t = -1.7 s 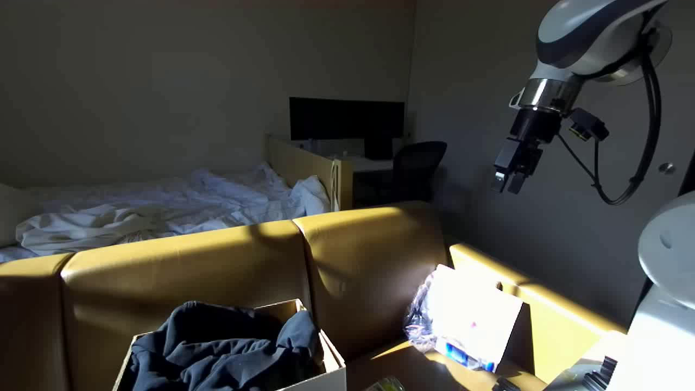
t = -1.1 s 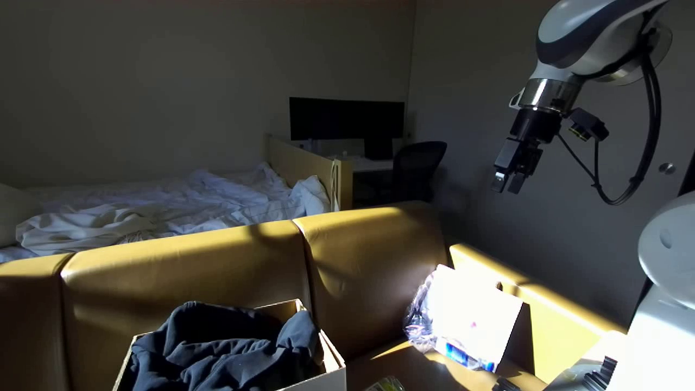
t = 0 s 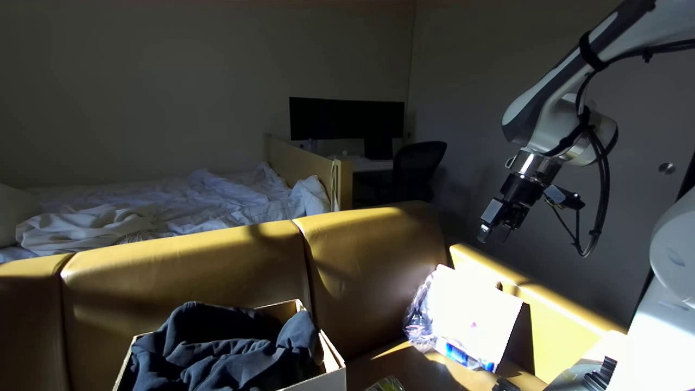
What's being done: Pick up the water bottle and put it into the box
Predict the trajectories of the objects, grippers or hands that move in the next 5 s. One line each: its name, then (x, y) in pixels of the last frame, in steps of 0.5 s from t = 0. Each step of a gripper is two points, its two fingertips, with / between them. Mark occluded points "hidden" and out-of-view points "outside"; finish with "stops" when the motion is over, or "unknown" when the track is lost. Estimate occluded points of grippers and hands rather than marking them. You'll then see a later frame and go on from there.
gripper: (499, 242)/(481, 241) (500, 256)/(480, 254) (501, 266)/(481, 265) (512, 295)/(493, 291) (517, 344)/(506, 349) (518, 349)/(508, 356) (509, 366)/(503, 377) (492, 370)/(486, 384) (493, 376)/(487, 383) (484, 381)/(483, 382) (471, 382)/(470, 383)

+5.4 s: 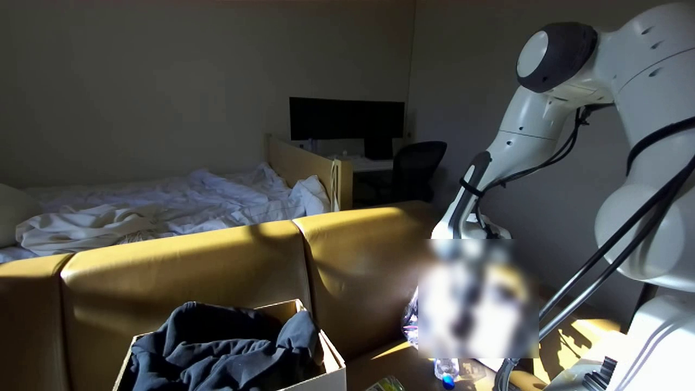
gripper: (462, 356)/(460, 357) (468, 356)/(461, 354) (467, 361)/(446, 357) (463, 355)/(440, 352) (469, 364)/(447, 358) outside/(452, 384) outside outside (461, 389)/(439, 376) (466, 388)/(443, 372) outside/(439, 375)

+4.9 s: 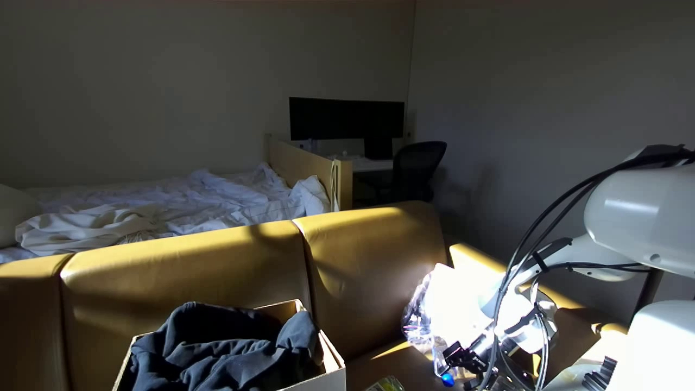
clear water bottle with blue cap: (445, 361) (442, 363) (442, 362) (441, 361) (441, 360) (436, 358) (425, 354) (417, 346) (405, 338) (398, 333) (396, 330)
gripper: outside/(441, 374) (444, 390)/(423, 378) outside outside (418, 381)/(398, 377) (429, 365)/(419, 356) outside (424, 387)/outside (406, 368)/(415, 386) (391, 346)/(397, 364) (384, 314)/(386, 326)

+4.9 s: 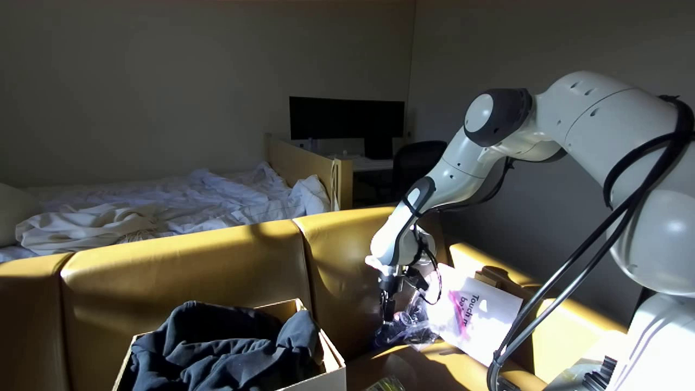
clear water bottle with blue cap: (396, 330) (395, 330) (395, 330) (389, 331) (383, 333) (370, 338) (365, 345) stops
clear zip bag with pink seal: (426, 313) (430, 311) (431, 311) (430, 320) (429, 327) (421, 328) (422, 332) (426, 332) (427, 330) stops
gripper: (382, 318)/(384, 332) (399, 307)/(397, 317) (414, 305)/(407, 310) (408, 326)/(402, 326) (397, 335)/(391, 337) (381, 334)/(375, 343) (365, 362)/(363, 375) (384, 340)/(379, 356) (413, 346)/(412, 367) (408, 339)/(409, 362) (409, 332)/(409, 353)

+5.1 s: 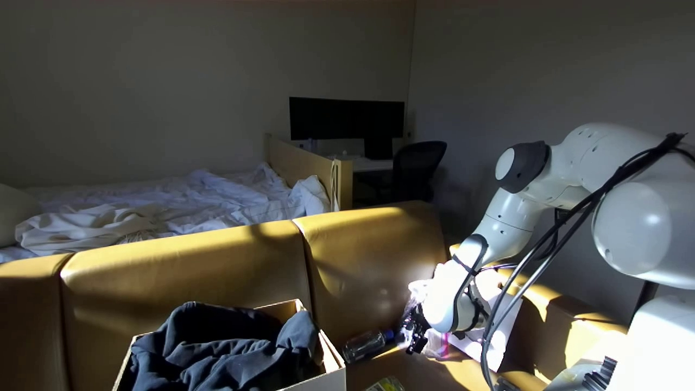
clear water bottle with blue cap: (367, 345) (367, 345) (365, 347) (364, 348) (362, 342) (355, 320) (351, 295) (356, 259) (334, 276) (285, 318) (243, 345)
gripper: (408, 331)/(408, 352) (375, 329)/(381, 353) (373, 334)/(380, 358) (374, 337)/(378, 353) (373, 338)/(376, 353) (363, 323)/(366, 337) (364, 285)/(365, 299) (377, 241)/(375, 253) (351, 268)/(352, 281) (303, 298)/(308, 311) (254, 340)/(264, 352)

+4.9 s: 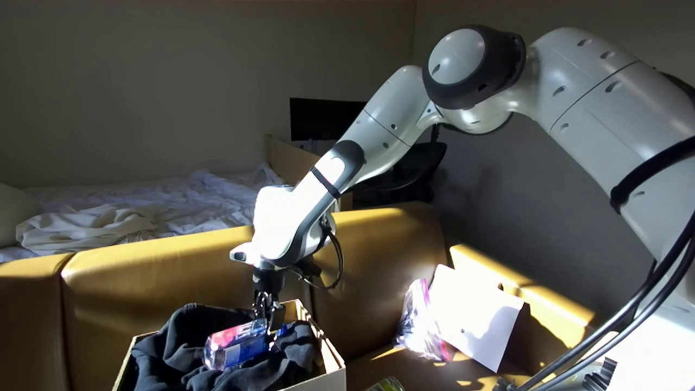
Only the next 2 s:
gripper: (261, 327)/(269, 340) (259, 328)/(277, 339) (266, 288)/(281, 300) (322, 251)/(330, 263) (354, 244)/(359, 256)

